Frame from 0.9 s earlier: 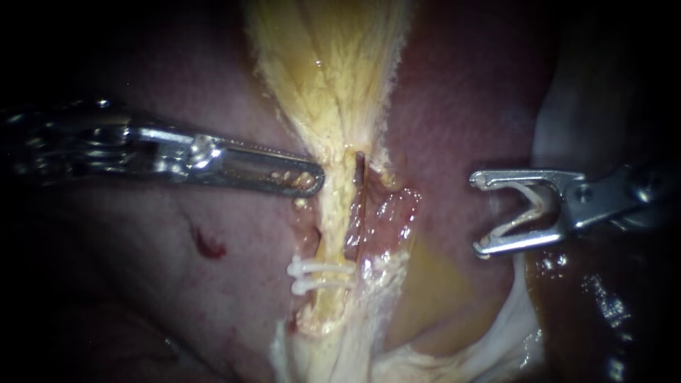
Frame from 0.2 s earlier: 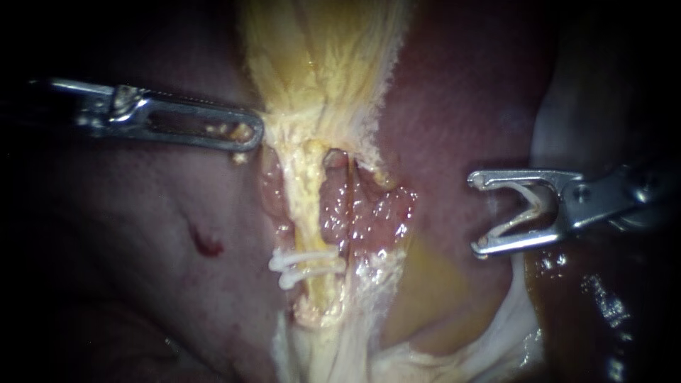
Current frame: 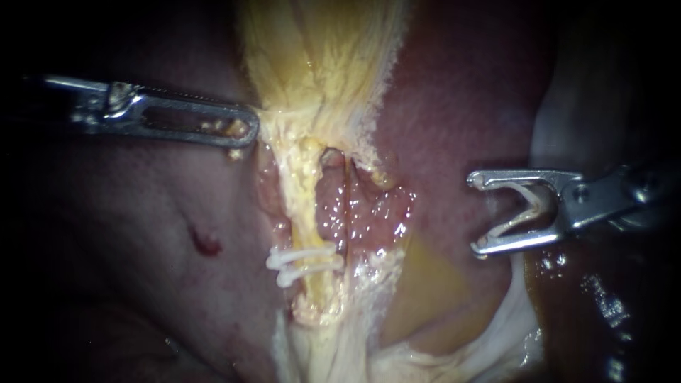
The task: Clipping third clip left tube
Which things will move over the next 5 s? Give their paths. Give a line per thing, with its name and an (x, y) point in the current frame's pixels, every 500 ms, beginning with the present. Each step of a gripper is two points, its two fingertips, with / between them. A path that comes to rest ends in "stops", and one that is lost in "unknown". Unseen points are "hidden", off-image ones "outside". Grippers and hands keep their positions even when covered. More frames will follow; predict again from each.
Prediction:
white polymer clip: (513, 211) (436, 223) (360, 229) (364, 224) (332, 236) (306, 240) (297, 243) (294, 232) (296, 211) (298, 199) (298, 207)
yellowish cystic duct: (305, 222) (306, 222) (309, 224) (310, 223) (308, 224) (298, 224) (298, 224) (303, 223) (312, 220) (318, 217) (319, 220)
closed white clip: (300, 256) (300, 256) (301, 260) (304, 255) (301, 259) (297, 265) (297, 264) (300, 259) (305, 251) (309, 244) (310, 250)
closed white clip: (309, 269) (310, 269) (312, 272) (314, 269) (311, 272) (305, 277) (306, 277) (309, 272) (313, 264) (317, 257) (317, 264)
right gripper: (468, 179)/(472, 250) (394, 190)/(395, 262) (325, 202)/(322, 267) (333, 200)/(331, 259) (304, 210)/(299, 272) (273, 223)/(267, 276) (258, 227)/(268, 279) (255, 215)/(265, 266) (260, 193)/(260, 240) (265, 180)/(260, 223) (265, 193)/(260, 226)

